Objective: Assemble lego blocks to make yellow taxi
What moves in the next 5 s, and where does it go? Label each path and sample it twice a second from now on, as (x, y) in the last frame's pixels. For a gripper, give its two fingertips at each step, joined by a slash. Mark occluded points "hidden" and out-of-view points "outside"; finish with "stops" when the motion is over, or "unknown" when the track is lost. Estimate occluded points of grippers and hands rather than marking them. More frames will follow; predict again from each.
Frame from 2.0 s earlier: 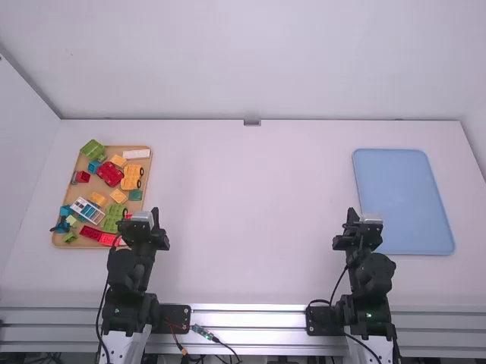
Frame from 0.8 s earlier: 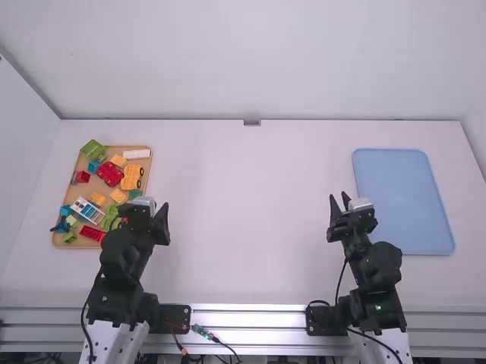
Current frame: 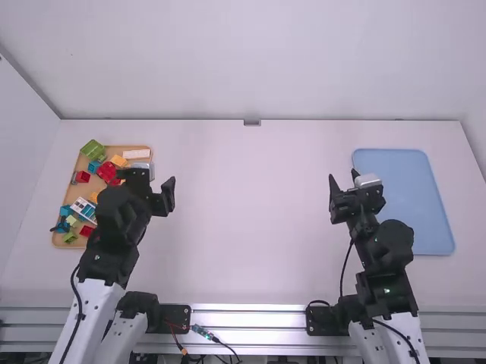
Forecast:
robot's left gripper: (148, 176)/(172, 178) (151, 181)/(181, 182) (147, 183)/(181, 183) (148, 182)/(181, 182) (141, 184)/(175, 183) (129, 185)/(164, 182) (121, 179)/(155, 178) (108, 172)/(140, 167) (114, 177)/(141, 177) (111, 172)/(139, 174) (118, 178)/(143, 179)
robot's right gripper: (331, 175)/(350, 171) (326, 153)/(357, 146) (311, 145)/(348, 137) (301, 159)/(334, 152) (298, 164)/(329, 158) (294, 162)/(324, 157) stops

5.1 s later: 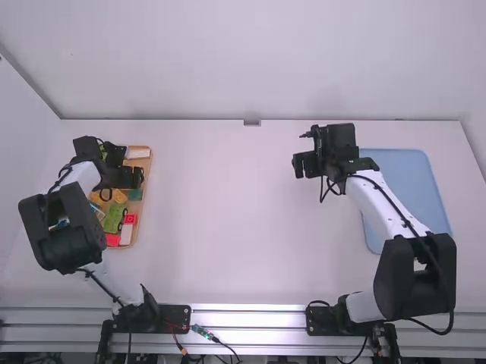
yellow lego car base: (132, 177) (132, 177) (132, 177) (132, 177) (132, 177) (132, 177) (132, 177) (131, 175) (130, 171) (129, 168) (202, 171)
robot's left gripper: (118, 178)/(142, 179) (118, 181)/(142, 181) (115, 181)/(139, 180) (120, 183)/(142, 183) (121, 183)/(141, 182) (121, 182)/(141, 180) (123, 182)/(141, 182) (122, 184)/(142, 183) (124, 183)/(139, 182) (120, 177)/(136, 175) (185, 175)/(198, 183)

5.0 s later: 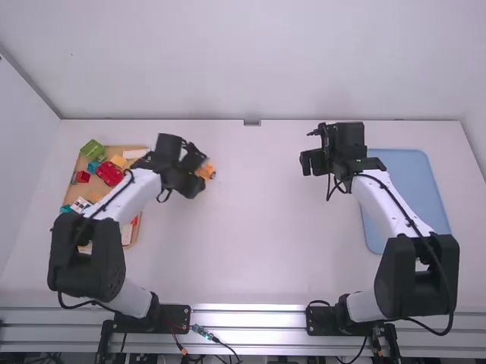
yellow lego car base: (202, 171) (241, 220) (243, 219) stops
robot's left gripper: (185, 175)/(198, 183) (232, 212)/(235, 228) (235, 210)/(238, 226) (238, 209)/(240, 225) (229, 209)/(232, 236) (178, 149)/(200, 171) (93, 187)/(120, 170) (107, 199)/(129, 178) (105, 203)/(128, 181) (107, 200)/(128, 178) (111, 201)/(131, 179)
robot's right gripper: (301, 158)/(330, 151) (311, 162)/(341, 157) (297, 174)/(324, 163) (290, 177)/(314, 161) (289, 182)/(313, 163) (288, 179)/(312, 160) (283, 177)/(306, 157) (283, 177)/(306, 156) (285, 176)/(309, 156) stops

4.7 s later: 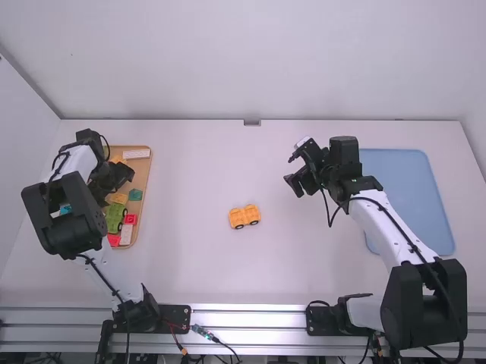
robot's left gripper: (108, 203)/(129, 182) (116, 198)/(134, 174) (122, 202)/(136, 179) (119, 203)/(134, 180) (117, 203)/(128, 182) (118, 206)/(127, 187) (120, 206)/(127, 191) (121, 203)/(126, 193) (123, 200)/(124, 196) (113, 193)/(116, 188) (149, 156)/(155, 153)

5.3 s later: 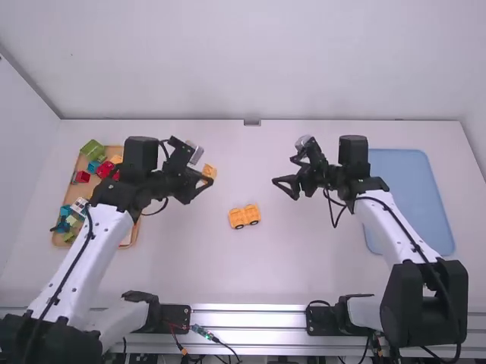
small yellow lego block: (209, 172) (230, 193) (236, 198) (238, 197) (238, 194) (238, 187) (241, 187) (241, 187) (242, 187) (254, 181) (263, 184)
robot's left gripper: (201, 174)/(207, 177) (227, 194)/(229, 200) (234, 200)/(234, 207) (238, 197)/(238, 203) (237, 195)/(238, 200) (237, 187)/(238, 193) (240, 187)/(241, 193) (240, 187)/(241, 193) (237, 174)/(243, 198) (221, 192)/(236, 204) (184, 178)/(208, 196)
robot's right gripper: (274, 179)/(292, 159) (264, 208)/(263, 177) (257, 212)/(251, 185) (244, 203)/(241, 177) (242, 198)/(239, 176) (240, 196)/(237, 180) (240, 192)/(239, 181) (240, 190)/(239, 182) (239, 191)/(238, 183) (248, 178)/(253, 174) (258, 182)/(264, 176)

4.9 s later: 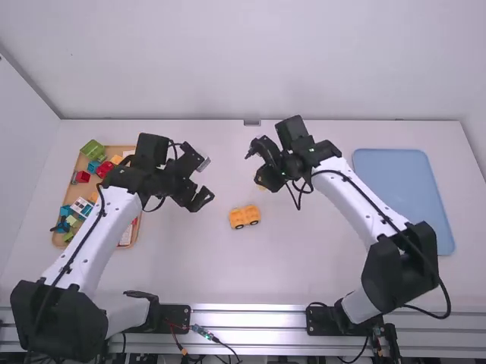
small yellow lego block: (263, 183) (264, 187) hidden hidden hidden hidden hidden hidden hidden hidden (213, 221)
robot's left gripper: (191, 176)/(213, 197) (173, 173)/(198, 193) (167, 182)/(189, 202) (162, 189)/(178, 215) (148, 187)/(168, 211) (143, 188)/(163, 210) (144, 189)/(164, 211) stops
robot's right gripper: (257, 179)/(263, 173) (260, 189)/(265, 182) (253, 192)/(256, 184) (221, 206)/(221, 197) (216, 221)/(215, 212) (210, 219)/(209, 210) (206, 224)/(205, 216) (210, 226)/(209, 218) (208, 225)/(208, 217) (210, 229)/(209, 209) (215, 220)/(214, 193)

